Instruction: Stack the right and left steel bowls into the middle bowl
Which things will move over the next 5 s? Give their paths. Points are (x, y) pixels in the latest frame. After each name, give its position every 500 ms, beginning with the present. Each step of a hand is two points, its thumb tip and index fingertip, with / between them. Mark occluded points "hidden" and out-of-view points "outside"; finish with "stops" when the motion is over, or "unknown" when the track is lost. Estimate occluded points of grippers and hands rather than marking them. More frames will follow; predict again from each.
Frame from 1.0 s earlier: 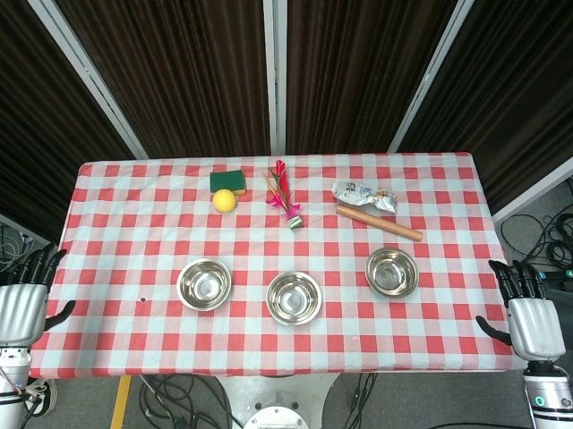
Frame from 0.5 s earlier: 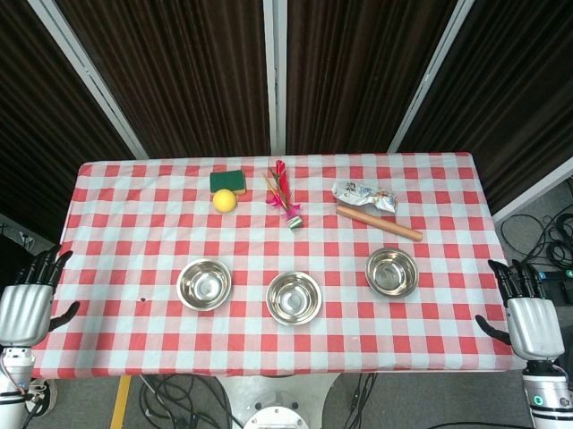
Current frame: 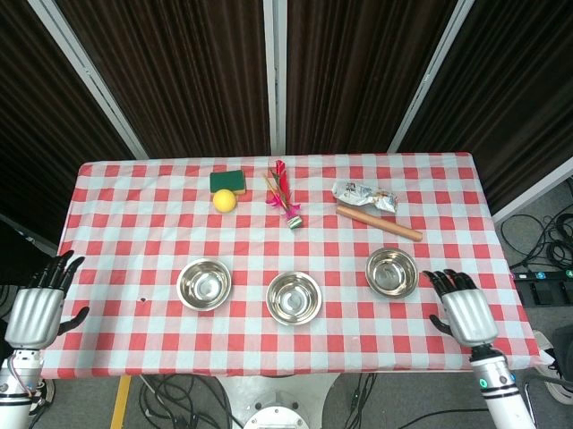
steel bowl: (391, 273) (391, 273) (391, 273) (391, 269) (390, 269) (381, 272) (346, 278) (302, 286) (293, 289) (295, 293) (295, 293)
left robot hand: (88, 308)/(83, 257) (88, 310)/(85, 259) (91, 309)/(89, 259) (91, 309)/(90, 260) (92, 309)/(91, 260) (92, 309)/(91, 259) (85, 307)/(81, 257) (73, 308)/(69, 257) (73, 307)/(67, 257) (84, 308)/(82, 257) (123, 319)/(132, 270)
right robot hand: (431, 316)/(424, 272) (404, 308)/(394, 274) (392, 301)/(385, 276) (386, 295)/(380, 273) (384, 294)/(376, 271) (380, 299)/(368, 272) (348, 306)/(335, 280) (307, 313)/(295, 288) (313, 310)/(300, 282) (359, 302)/(345, 264) (444, 285)/(447, 227)

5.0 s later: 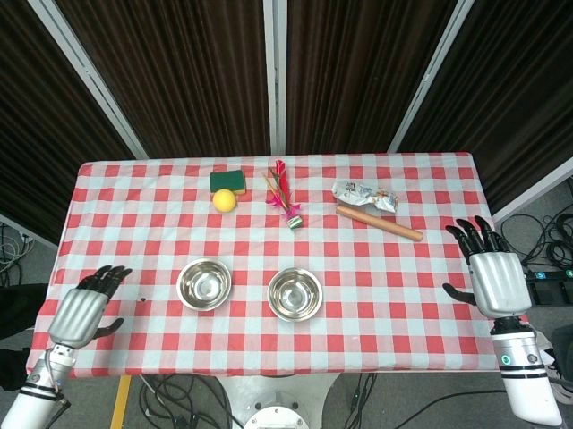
steel bowl: (204, 284) (204, 284) (204, 284) (204, 284) (205, 284) (206, 282) (206, 280) (235, 277) (285, 300) (292, 291) (295, 291)
left robot hand: (123, 319)/(132, 270) (178, 332)/(203, 296) (187, 317)/(205, 293) (190, 314)/(205, 294) (194, 309)/(206, 291) (195, 307)/(208, 289) (197, 306)/(209, 287) (225, 303)/(238, 286) (272, 325)/(286, 310) (281, 317)/(295, 302) (284, 317)/(298, 303)
right robot hand: (444, 285)/(447, 227) (441, 282)/(443, 226) (446, 278)/(451, 222) (444, 279)/(447, 223) (445, 278)/(449, 224) (445, 279)/(449, 224) (447, 280)/(450, 224) (451, 271)/(460, 214) (462, 267)/(477, 210) (473, 262)/(498, 206) (476, 262)/(499, 206)

